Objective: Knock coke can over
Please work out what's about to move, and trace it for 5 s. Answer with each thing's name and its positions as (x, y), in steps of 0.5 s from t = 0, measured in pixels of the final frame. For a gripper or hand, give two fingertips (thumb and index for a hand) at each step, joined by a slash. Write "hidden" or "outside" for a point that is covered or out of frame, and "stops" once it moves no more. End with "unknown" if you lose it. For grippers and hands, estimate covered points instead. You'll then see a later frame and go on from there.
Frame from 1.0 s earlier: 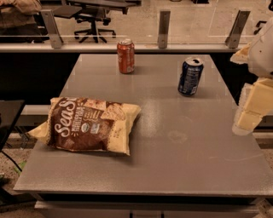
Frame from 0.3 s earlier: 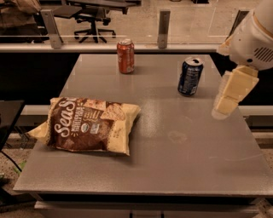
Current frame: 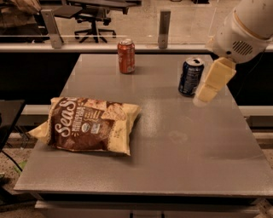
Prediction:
robot gripper: (198, 103)/(207, 46) (177, 89)/(195, 43) (160, 77)/(180, 39) (150, 73)/(170, 38) (139, 70)/(160, 37) (133, 67)/(153, 36) (124, 64)/(145, 34) (119, 62)/(139, 34) (116, 59)/(135, 34) (116, 58)/(132, 37) (119, 57)/(126, 47)
human hand: outside outside outside outside (14, 6)/(17, 12) (19, 24)/(22, 29) (19, 30)/(23, 34) stops

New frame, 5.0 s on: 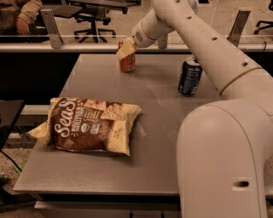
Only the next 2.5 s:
red coke can: (127, 55) (129, 52) (132, 50) (137, 53) (144, 60) (148, 65)
robot gripper: (119, 57)/(126, 47) (121, 55)/(128, 44) (124, 54)/(131, 43) (130, 58)/(136, 45) (138, 66)/(142, 52) (142, 72)/(146, 57)

